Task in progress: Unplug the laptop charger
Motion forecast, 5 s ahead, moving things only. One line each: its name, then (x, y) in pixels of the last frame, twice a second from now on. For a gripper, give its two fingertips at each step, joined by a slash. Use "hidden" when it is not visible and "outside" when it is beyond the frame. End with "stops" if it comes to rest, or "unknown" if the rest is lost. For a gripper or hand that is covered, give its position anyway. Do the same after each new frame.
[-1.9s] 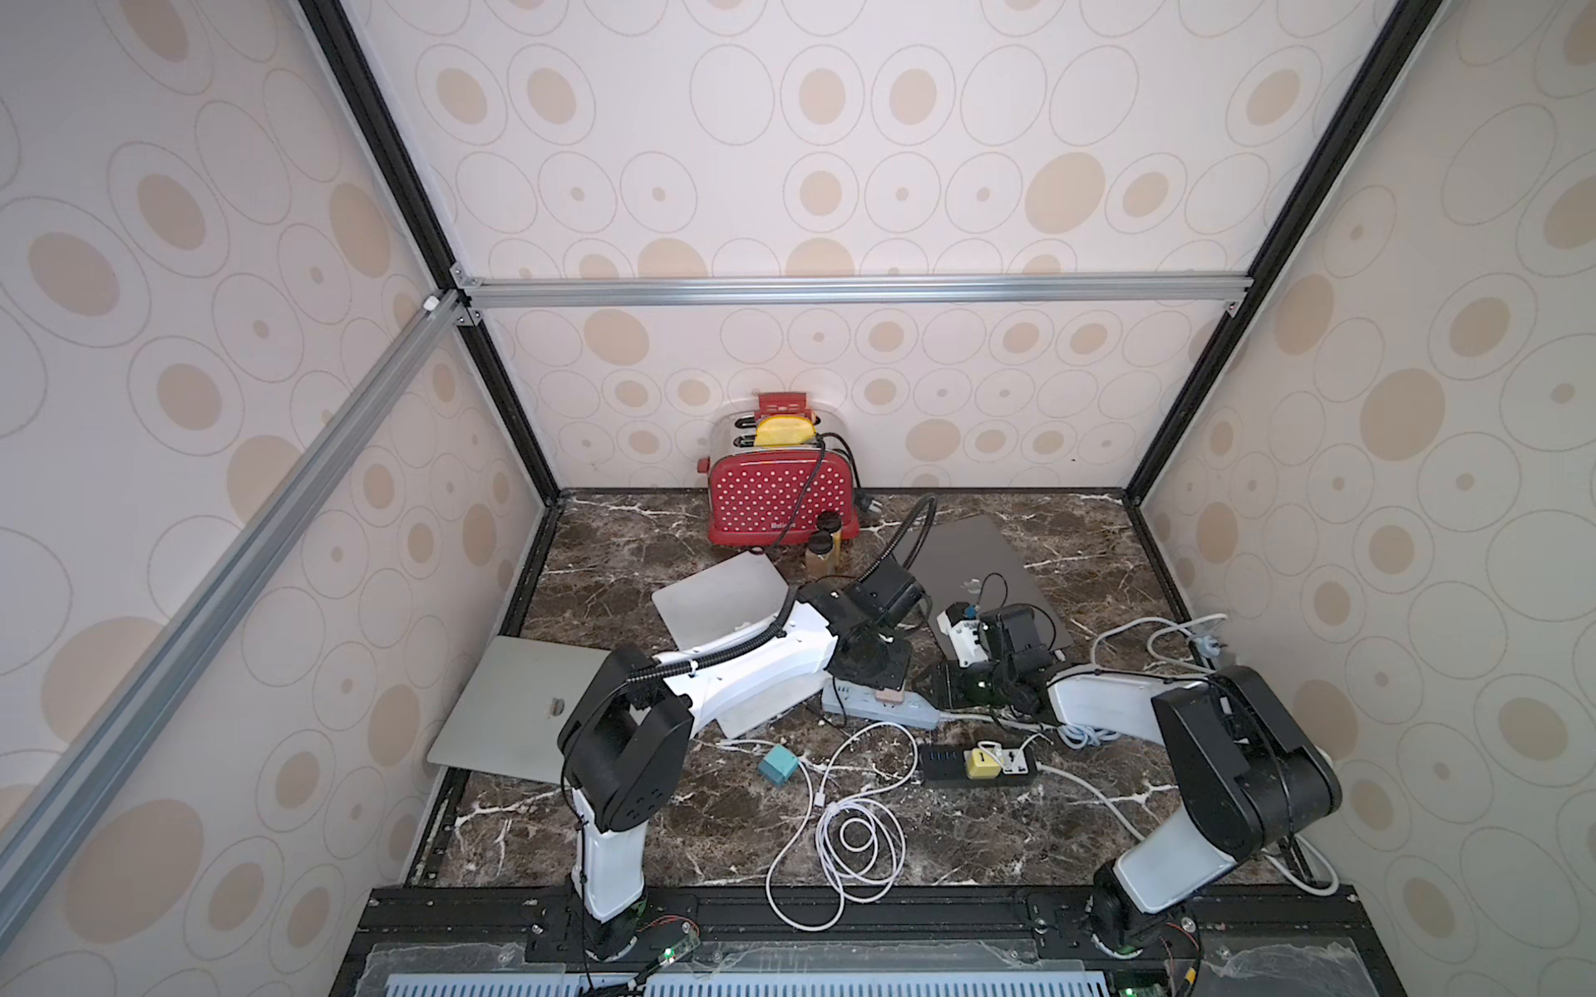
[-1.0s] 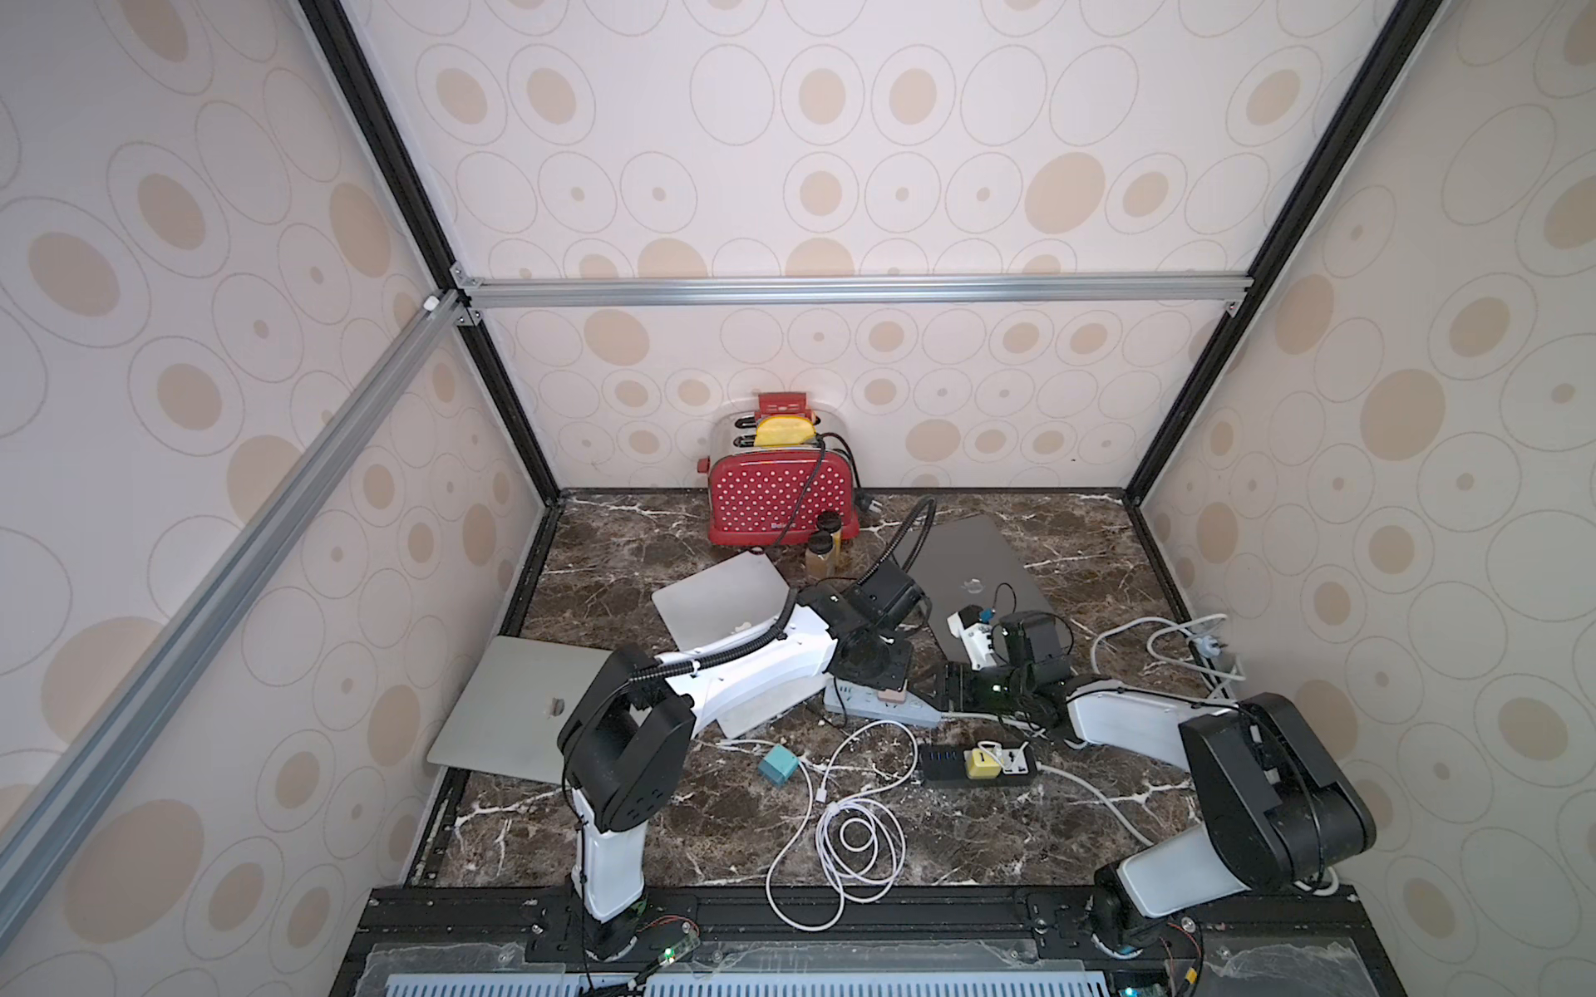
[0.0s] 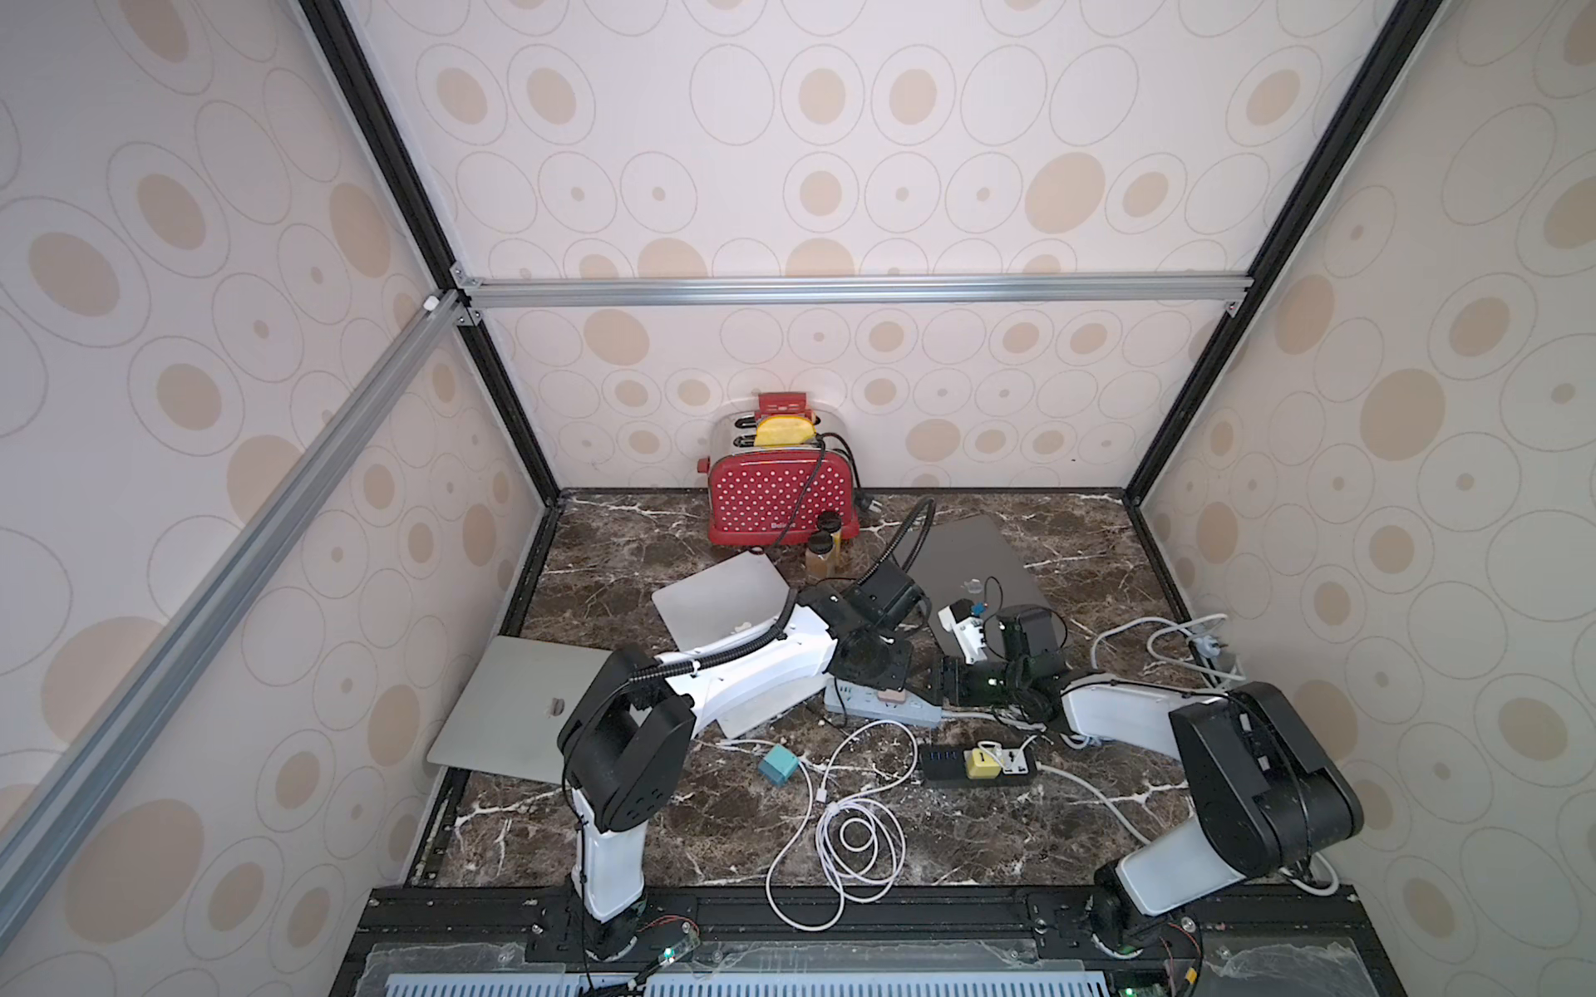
robot's left gripper: (888, 673)/(889, 673) (886, 674)/(887, 675) (888, 657)/(889, 658) (857, 624)/(859, 624) (869, 642)/(870, 642) (858, 633)/(884, 638) (825, 643)/(874, 651) (800, 685)/(857, 695) stops
robot's right gripper: (901, 684)/(924, 685) (892, 680)/(913, 677) (889, 680)/(913, 674) (910, 682)/(941, 676) (927, 689)/(959, 681) (928, 687)/(960, 680) (927, 680)/(960, 671) (918, 686)/(950, 674) (907, 694)/(939, 679) stops

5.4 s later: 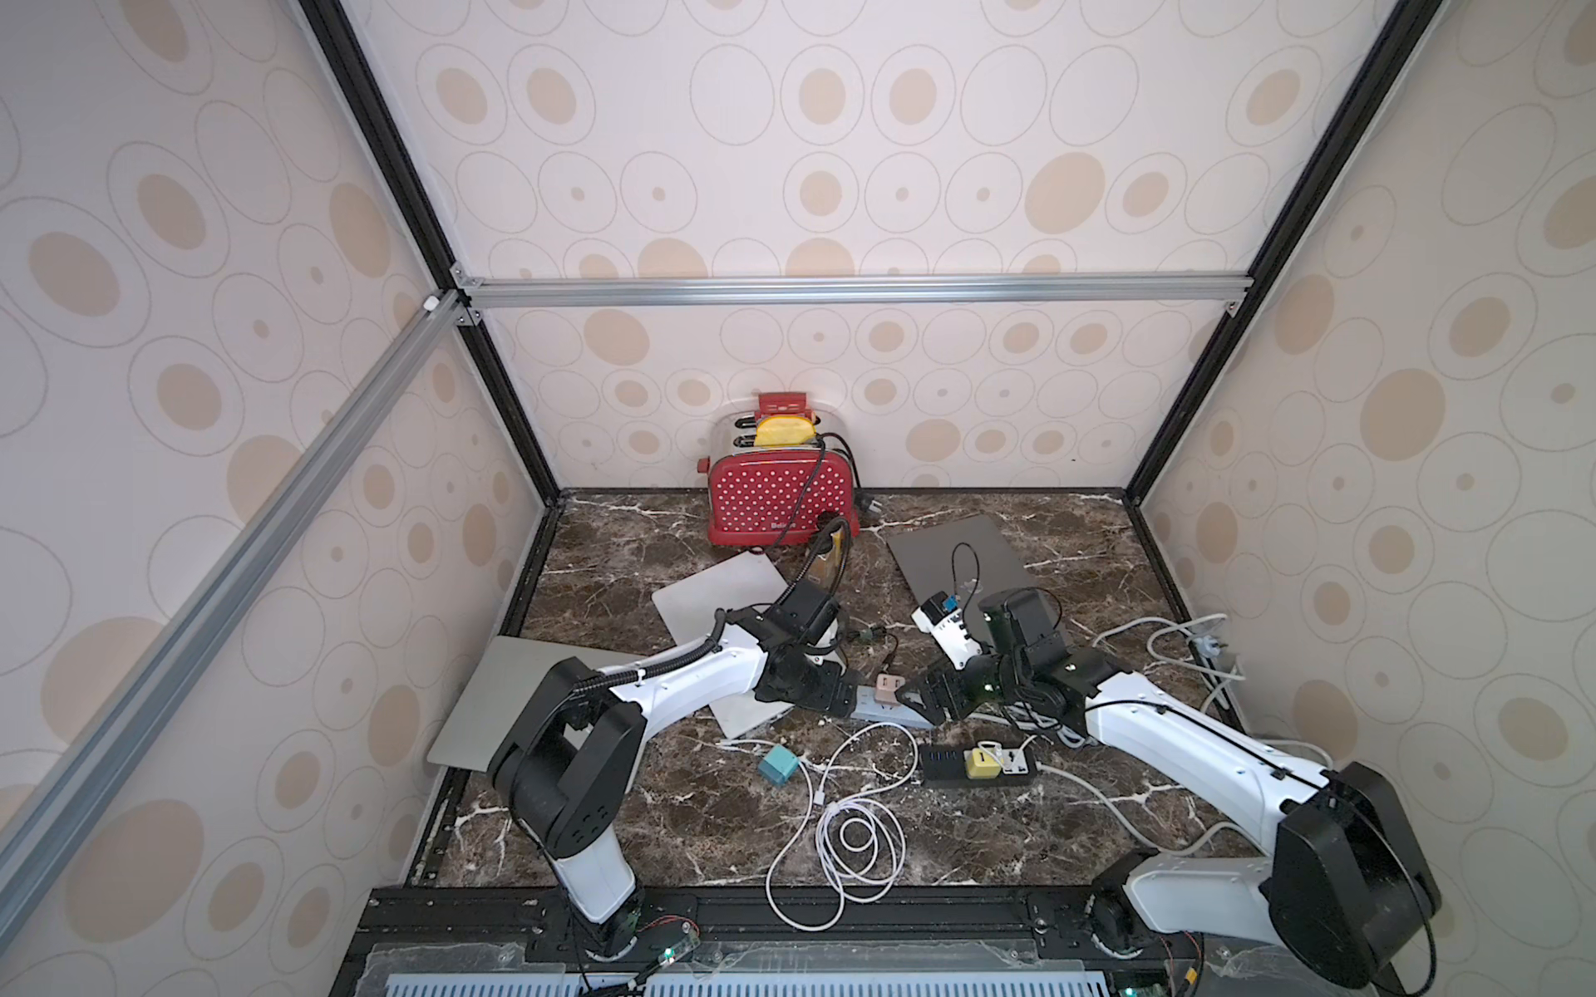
robot's right gripper: (898, 697)/(928, 674) (898, 701)/(925, 672) (885, 693)/(909, 663) (881, 701)/(900, 671) (882, 704)/(893, 685) stops

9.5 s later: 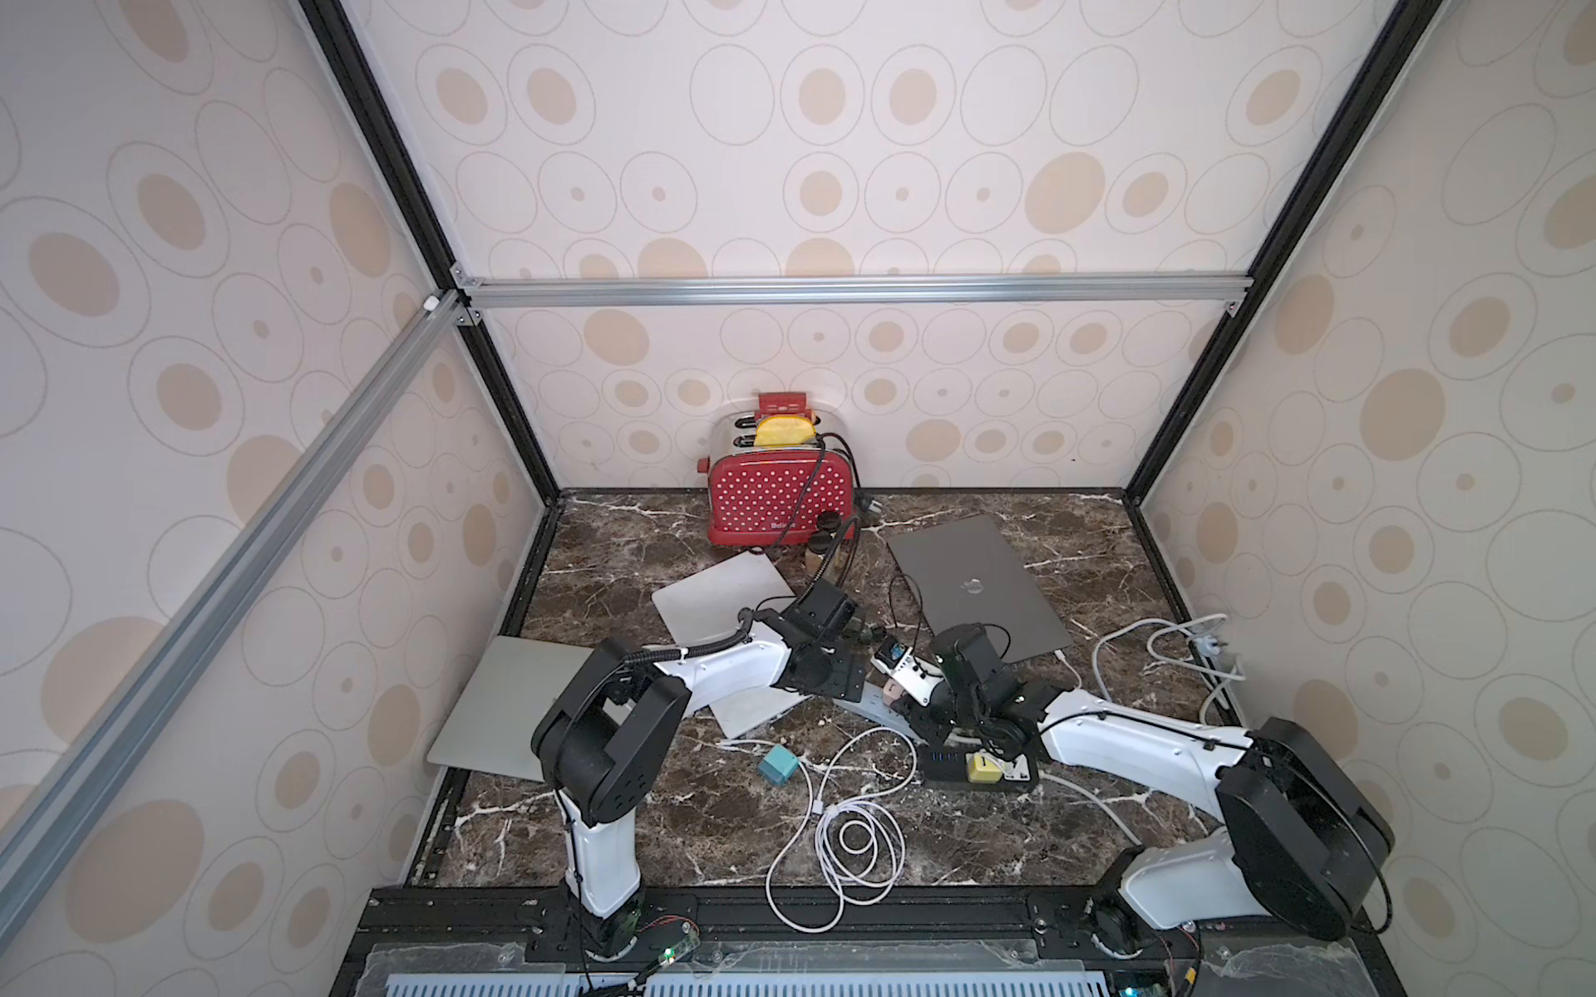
pink charger plug: (895, 690) (893, 688) (896, 691) (896, 690) (897, 688) (898, 686) (898, 685) (896, 685) (895, 679) (903, 638) (905, 633)
robot's right gripper: (895, 704)/(904, 691) (893, 703)/(903, 691) (896, 705)/(906, 692) (895, 701)/(904, 689) (896, 701)/(905, 690) (895, 701)/(905, 690) (896, 698)/(906, 686) (895, 699)/(904, 686) (896, 699)/(905, 686) (887, 653)/(898, 640) (903, 646)/(914, 638)

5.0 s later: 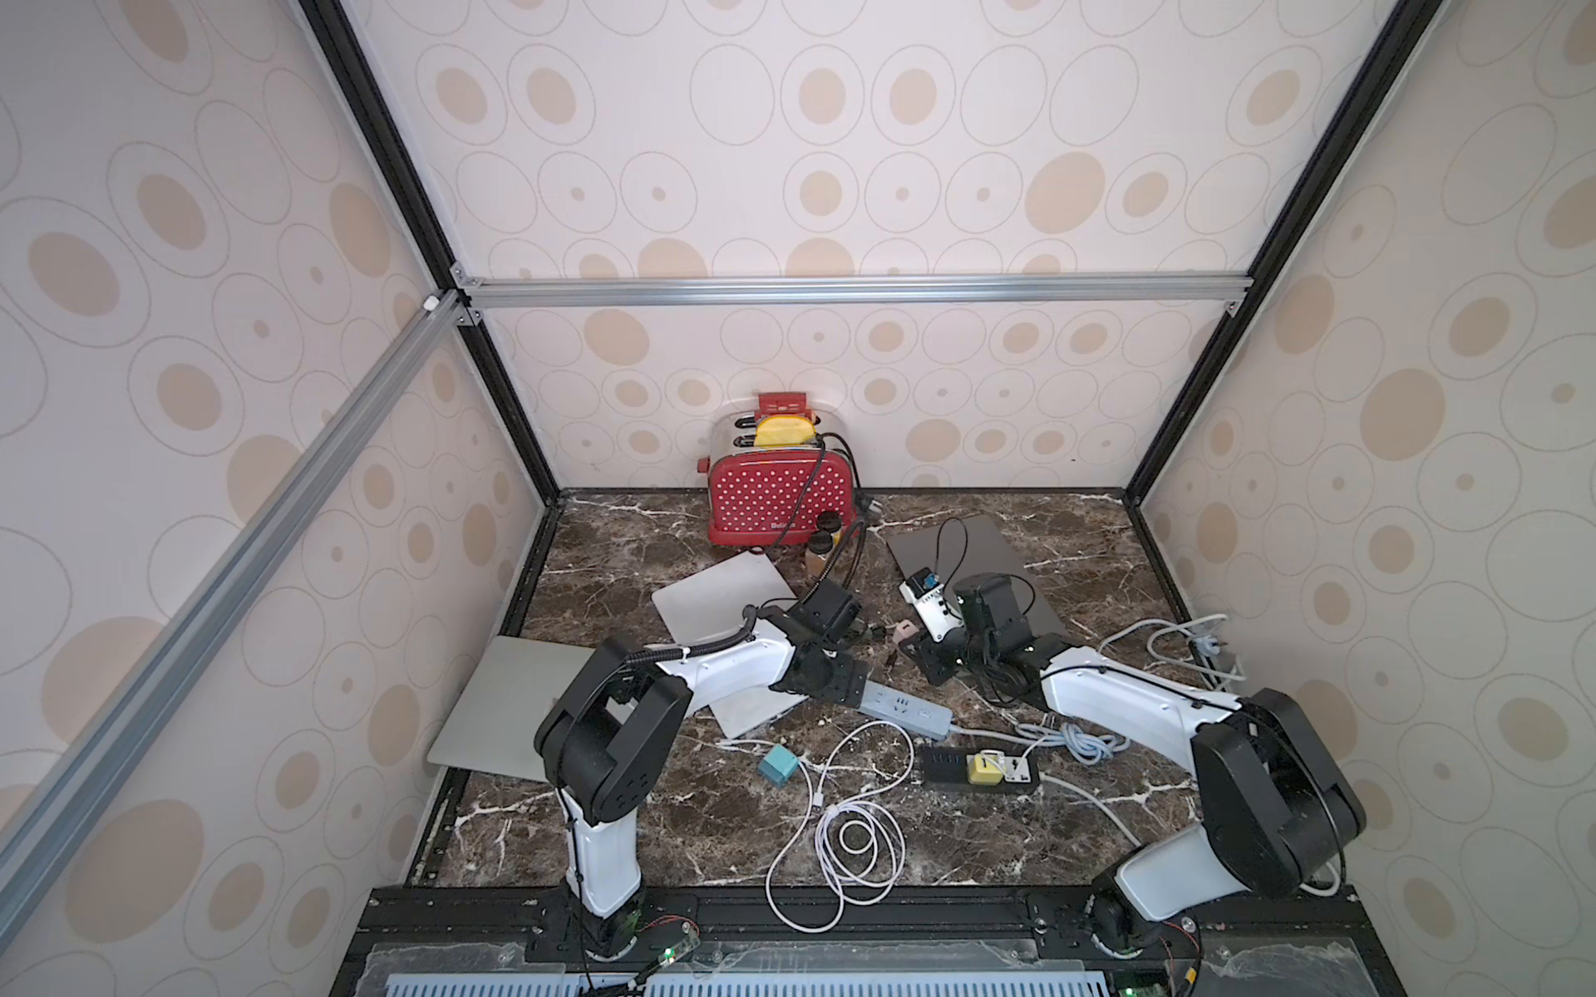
pink charger plug: (905, 633) (909, 659) (915, 669) stops
robot's left gripper: (806, 683)/(860, 691) (810, 665)/(866, 676) (811, 675)/(867, 687) (802, 672)/(861, 685) (832, 640)/(890, 651) (927, 614)/(977, 632) (965, 640)/(1007, 680) (960, 635)/(1002, 672) (953, 623)/(997, 654) (958, 625)/(1001, 659) (956, 631)/(995, 671)
robot's right gripper: (903, 647)/(914, 639) (910, 674)/(922, 668) (907, 678)/(918, 674) (917, 674)/(936, 668) (936, 661)/(961, 654) (1041, 678)/(1074, 677) (1055, 681)/(1086, 678) (1047, 669)/(1068, 668) stops

